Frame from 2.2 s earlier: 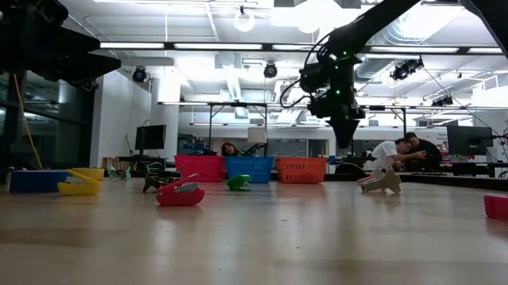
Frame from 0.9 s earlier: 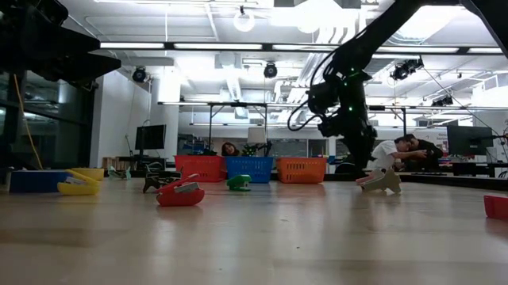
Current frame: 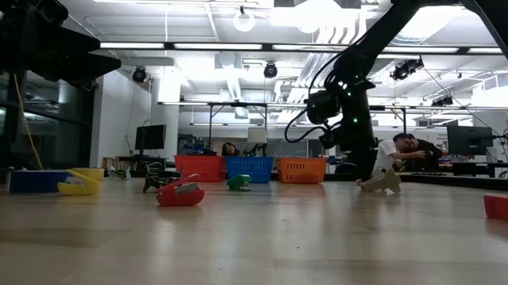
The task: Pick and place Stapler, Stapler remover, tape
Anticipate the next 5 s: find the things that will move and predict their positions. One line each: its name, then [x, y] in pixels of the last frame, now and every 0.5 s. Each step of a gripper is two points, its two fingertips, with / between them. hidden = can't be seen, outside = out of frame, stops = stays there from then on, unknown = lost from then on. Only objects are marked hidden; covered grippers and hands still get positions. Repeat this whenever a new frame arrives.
pink staple remover: [366, 182] [367, 182] [365, 176] [338, 158] [279, 133] [264, 138] [260, 141] [261, 140] [260, 143] [259, 150] [261, 155]
robot's right gripper: [370, 185]/[371, 182] [371, 184]/[372, 183] [375, 182]/[375, 181] [348, 157]/[349, 156] [270, 131]/[270, 132] [250, 132]/[251, 132] [254, 136]/[257, 137] [252, 134]/[256, 136] [242, 134]/[246, 137] [249, 147]/[253, 148] [251, 153]/[256, 154]

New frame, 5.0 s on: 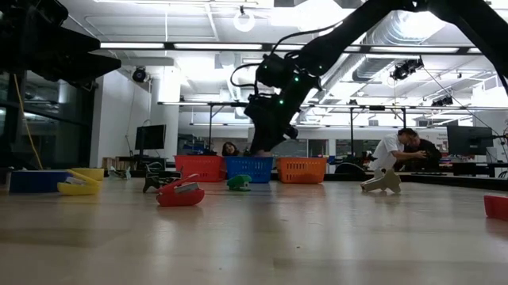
beige staple remover: [383, 181] [383, 181] [383, 181] [384, 181] [384, 181] [385, 181] [386, 181] [389, 182] [392, 179] [369, 168] [273, 139]
robot's right gripper: [251, 153]/[256, 154] [250, 151]/[258, 153] [302, 139]/[306, 141] [351, 148]/[347, 151] [393, 171]/[380, 170] [398, 164]/[382, 162] [380, 171]/[365, 169] [409, 190]/[392, 187] [410, 193]/[400, 191] [378, 176]/[373, 176] [243, 135]/[244, 134]

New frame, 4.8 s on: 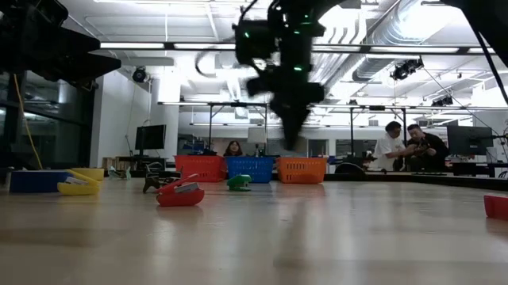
beige staple remover: [294, 143] [242, 132] [250, 151] hidden hidden hidden hidden hidden hidden hidden hidden
robot's right gripper: [288, 149]/[286, 148] [233, 130]/[236, 130] [241, 149]/[244, 150] [242, 156]/[247, 157] [242, 156]/[248, 157] [244, 153]/[252, 156] [272, 128]/[279, 132] [300, 121]/[304, 126] [261, 109]/[268, 114] [251, 154]/[262, 156] [250, 166]/[262, 164]

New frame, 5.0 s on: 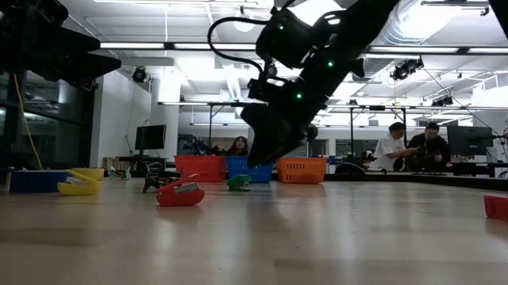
green stapler: [239, 183] [239, 183] [239, 183] [239, 183] [239, 183] [239, 183] [239, 183] [239, 183] [236, 182] [228, 162] [217, 138]
robot's right gripper: [250, 166]/[262, 164] [255, 171]/[267, 167] [266, 179]/[280, 175] [254, 192]/[271, 189] [245, 198]/[264, 195] [240, 194]/[259, 191] [235, 191]/[254, 190] [237, 192]/[249, 191] [236, 190]/[241, 189] [219, 156]/[223, 156] [208, 115]/[211, 118]

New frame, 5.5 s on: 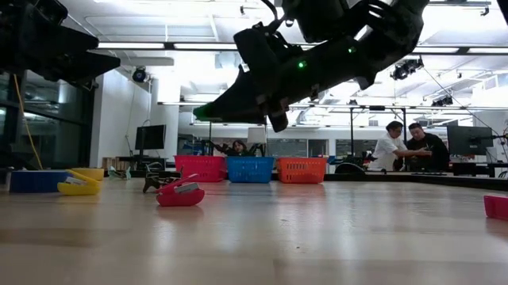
green stapler: [207, 113] [193, 84] [180, 58] [179, 57] [177, 53] stops
robot's left gripper: [121, 62]/[100, 44] [127, 63]/[113, 72] [132, 49]/[121, 65] [142, 39]/[133, 60] [157, 39]/[151, 65] [170, 34]/[163, 62] [183, 40]/[175, 62] [181, 42]/[174, 57] [181, 44]/[174, 58] [179, 48]/[176, 54] [179, 48]/[176, 53]
robot's right gripper: [206, 112]/[209, 115] [197, 86]/[199, 91] [179, 57]/[181, 63] [178, 54]/[181, 60] [177, 51]/[180, 57] [175, 43]/[177, 51] [175, 44]/[176, 51] stops

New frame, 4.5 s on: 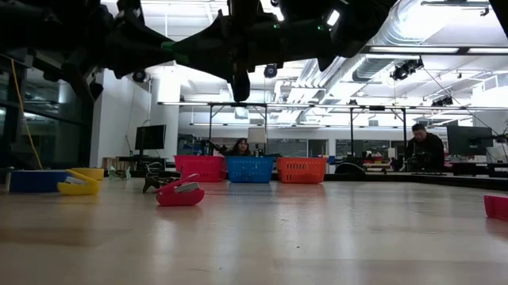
green stapler: [175, 52] [175, 52] [175, 54] [175, 65] [175, 91] [179, 110] [192, 128] [198, 149] hidden hidden hidden
robot's left gripper: [179, 48]/[176, 54] [179, 48]/[176, 53] [178, 51]/[176, 56] [180, 64]/[178, 69] [179, 98]/[178, 102] [182, 108]/[182, 111] [197, 128]/[198, 130] [197, 151]/[198, 152] [197, 151]/[200, 152] [193, 149]/[197, 151] [161, 143]/[170, 147]
robot's right gripper: [175, 47]/[177, 54] [175, 48]/[177, 55] [174, 45]/[178, 58] [176, 48]/[181, 67] [192, 82]/[200, 95] [222, 127]/[233, 132] [230, 139]/[241, 142] [236, 143]/[247, 145] [236, 143]/[246, 145] [237, 145]/[247, 147] [237, 147]/[246, 150]

